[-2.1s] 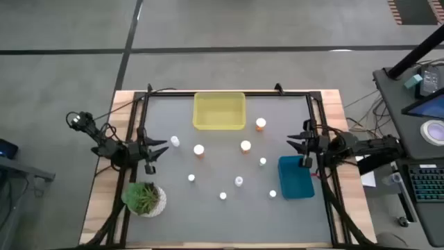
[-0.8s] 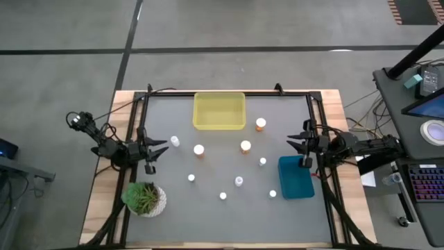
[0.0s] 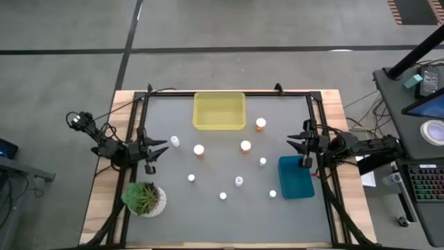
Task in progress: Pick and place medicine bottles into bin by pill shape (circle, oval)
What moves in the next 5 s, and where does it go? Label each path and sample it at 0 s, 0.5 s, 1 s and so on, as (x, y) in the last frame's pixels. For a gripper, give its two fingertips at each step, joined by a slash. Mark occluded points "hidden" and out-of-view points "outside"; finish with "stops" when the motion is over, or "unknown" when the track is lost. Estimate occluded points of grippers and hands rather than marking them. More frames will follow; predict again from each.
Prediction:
robot's left gripper: (168, 144)/(168, 148) (168, 144)/(168, 148) (167, 144)/(168, 148) (165, 141)/(165, 144) (166, 142)/(165, 144) (157, 128)/(158, 131) (152, 123)/(154, 126) (147, 126)/(148, 130) (153, 132)/(154, 136) stops
robot's right gripper: (282, 143)/(282, 140) (282, 143)/(282, 140) (282, 143)/(282, 140) (282, 143)/(282, 140) (283, 142)/(283, 139) (283, 141)/(283, 138) (287, 129)/(287, 127) (281, 127)/(281, 125) (265, 126)/(266, 123) (244, 130)/(246, 127) (237, 131)/(239, 129)

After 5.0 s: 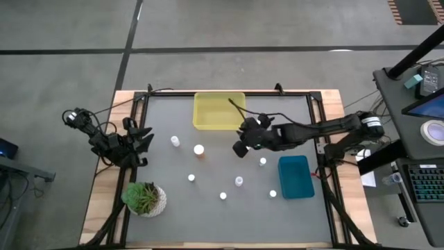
robot's right gripper: (237, 131)/(239, 129) (245, 140)/(248, 138) (243, 140)/(250, 135) (240, 139)/(253, 133) (238, 139)/(251, 133) (238, 146)/(250, 140) (238, 148)/(251, 141) (239, 148)/(250, 142) (241, 148)/(248, 144) (241, 148)/(249, 143) (233, 139)/(240, 134)

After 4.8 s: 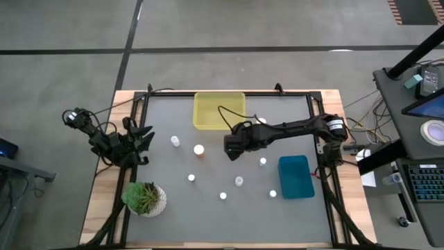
robot's left gripper: (155, 131)/(156, 134) (155, 130)/(156, 134) (155, 130)/(156, 134) (155, 130)/(156, 134) (155, 130)/(156, 134) (155, 130)/(156, 134) (155, 130)/(156, 134) (154, 130)/(155, 134) (159, 141)/(159, 145) (174, 143)/(175, 147) (191, 155)/(193, 159)
robot's right gripper: (239, 144)/(246, 139) (223, 126)/(230, 121) (219, 107)/(225, 101) (227, 103)/(233, 98) (227, 105)/(235, 98) (225, 110)/(233, 101) (230, 140)/(237, 129) (240, 162)/(243, 150) (244, 163)/(246, 150) (247, 166)/(248, 154) (248, 172)/(248, 160)

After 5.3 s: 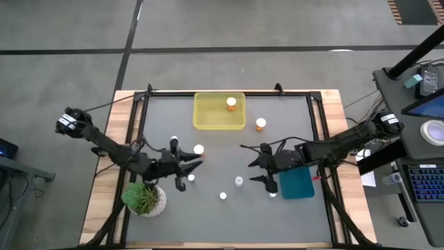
white medicine bottle: (239, 181) (239, 181) (239, 181) (239, 181) (239, 181) (239, 181) (239, 181) (239, 181) (249, 177) (260, 175) (253, 173)
robot's left gripper: (202, 158)/(203, 161) (210, 156)/(211, 159) (207, 153)/(209, 156) (207, 153)/(209, 156) (208, 153)/(209, 156) (209, 152)/(211, 156) (209, 152)/(211, 156) (209, 152)/(211, 156) (210, 152)/(211, 155) (210, 152)/(211, 155) (211, 140)/(212, 144)
robot's right gripper: (250, 179)/(248, 168) (251, 188)/(250, 176) (246, 192)/(246, 177) (244, 188)/(244, 173) (239, 185)/(240, 172) (236, 186)/(237, 174) (236, 183)/(237, 178) (237, 185)/(236, 179) (262, 174)/(256, 169) (273, 168)/(265, 163) (254, 169)/(252, 164)

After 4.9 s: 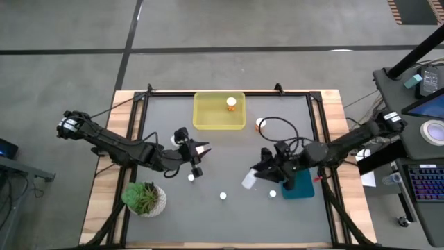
white medicine bottle: (250, 178) (271, 168) (286, 168) (289, 168) (288, 168) (288, 167) (288, 166) (287, 166) (287, 166) hidden (287, 166)
robot's left gripper: (210, 144)/(211, 148) (210, 124)/(212, 127) (211, 122)/(213, 126) (211, 122)/(213, 126) (211, 122)/(213, 126) (211, 122)/(213, 126) (212, 122)/(214, 126) (215, 129)/(217, 132) (215, 129)/(217, 132) (217, 133)/(219, 137) (217, 136)/(218, 139)
robot's right gripper: (254, 173)/(251, 168) (272, 162)/(275, 158) (286, 166)/(289, 161) (287, 171)/(289, 165) (285, 169)/(288, 163) (284, 169)/(289, 163) (284, 170)/(290, 160) (278, 172)/(281, 161) (263, 186)/(261, 172) (254, 173)/(252, 159) (260, 156)/(260, 143)

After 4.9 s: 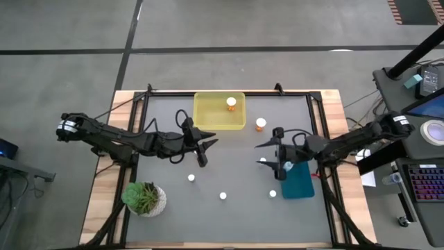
robot's left gripper: (216, 135)/(218, 139) (218, 135)/(219, 139) (221, 143)/(223, 146) (202, 151)/(204, 154) (201, 149)/(205, 154) (197, 144)/(204, 152) (197, 145)/(204, 153) (199, 147)/(204, 154) (206, 146)/(211, 152) (216, 117)/(220, 124) (206, 98)/(210, 104)
robot's right gripper: (257, 160)/(256, 146) (273, 145)/(274, 132) (278, 144)/(279, 131) (275, 145)/(276, 131) stops

